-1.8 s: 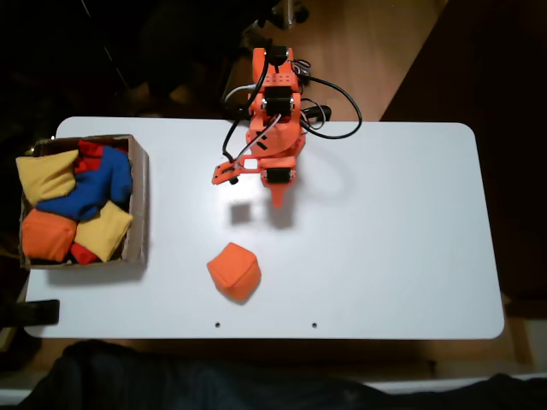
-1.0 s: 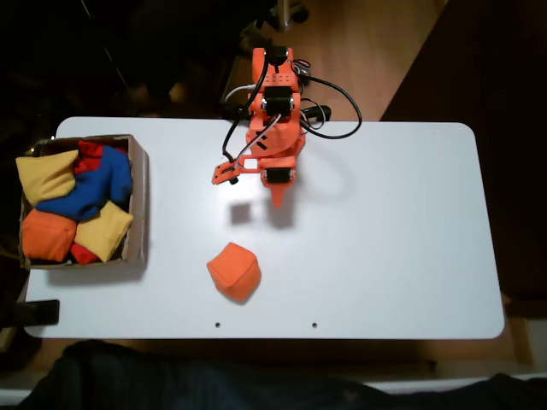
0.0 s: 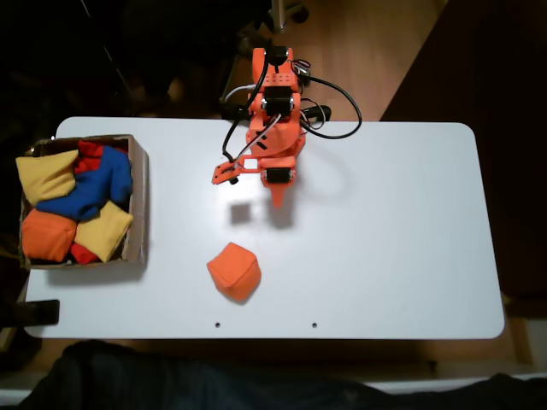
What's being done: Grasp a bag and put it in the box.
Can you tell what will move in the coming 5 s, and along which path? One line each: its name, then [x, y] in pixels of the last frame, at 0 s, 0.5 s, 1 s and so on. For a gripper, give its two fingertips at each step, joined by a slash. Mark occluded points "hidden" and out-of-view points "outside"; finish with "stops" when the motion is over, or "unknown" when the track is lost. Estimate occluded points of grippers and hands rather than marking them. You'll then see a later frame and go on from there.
gripper: [277, 207]/[277, 207] [277, 207]/[277, 207] [277, 207]/[277, 207] [277, 207]/[277, 207] [277, 207]/[277, 207] [277, 207]/[277, 207] [277, 207]/[277, 207] [277, 207]/[277, 207] [270, 210]/[270, 211] [266, 215]/[266, 216] [261, 223]/[261, 223]

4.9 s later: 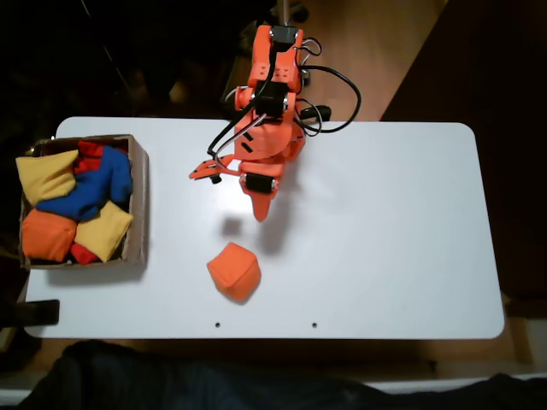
gripper: [262, 221]/[262, 222] [260, 227]/[259, 228] [258, 229]/[258, 230] [258, 235]/[257, 238] [252, 240]/[242, 260] [250, 240]/[229, 276] [249, 242]/[221, 290] [249, 245]/[216, 300] [245, 250]/[209, 301] [245, 250]/[210, 298] [248, 251]/[216, 295]

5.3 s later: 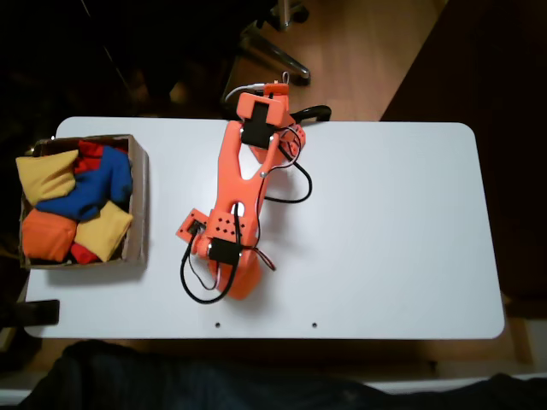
orange bean bag: [235, 270] [238, 265] [238, 260] [238, 251] [229, 228] [218, 209] [192, 191] [159, 180] [121, 180] [98, 182] [80, 186]
gripper: [247, 254]/[224, 289] [247, 255]/[235, 273] [246, 252]/[235, 268] [243, 241]/[231, 259] [234, 220]/[220, 235] [223, 203]/[209, 215] [208, 187]/[192, 196] [159, 177]/[136, 179] [126, 178]/[99, 178] [110, 184]/[83, 185] [86, 185]/[57, 186]

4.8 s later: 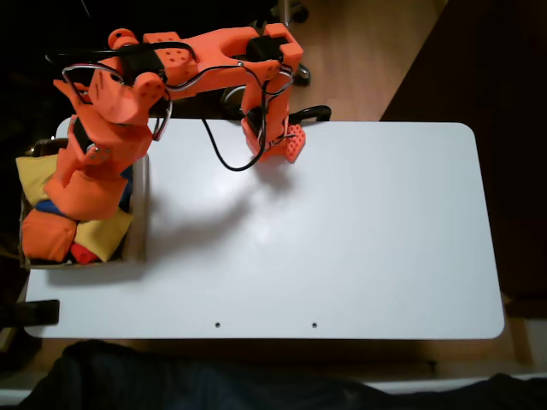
orange bean bag: [85, 185] [73, 188] [69, 196] [72, 203] [74, 210] stops
gripper: [97, 186]/[68, 187] [80, 186]/[50, 187] [75, 193]/[47, 195] [86, 196]/[55, 202] [105, 190]/[48, 208] [126, 190]/[58, 215] [137, 191]/[61, 212] [165, 198]/[92, 215] [206, 204]/[147, 218] [247, 210]/[226, 215] [282, 207]/[282, 207]

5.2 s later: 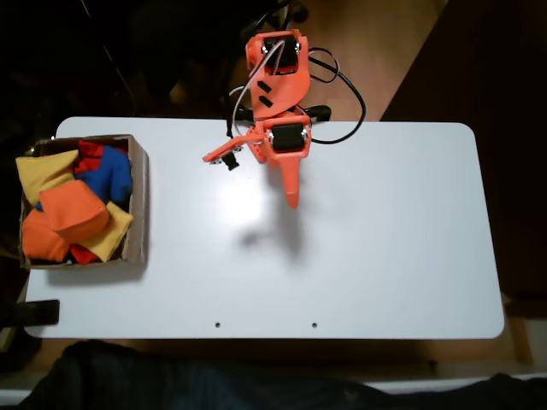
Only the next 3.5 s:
gripper: [294, 209]/[294, 209] [297, 215]/[297, 215] [294, 213]/[294, 213] [288, 206]/[288, 206] [281, 207]/[281, 207] stops

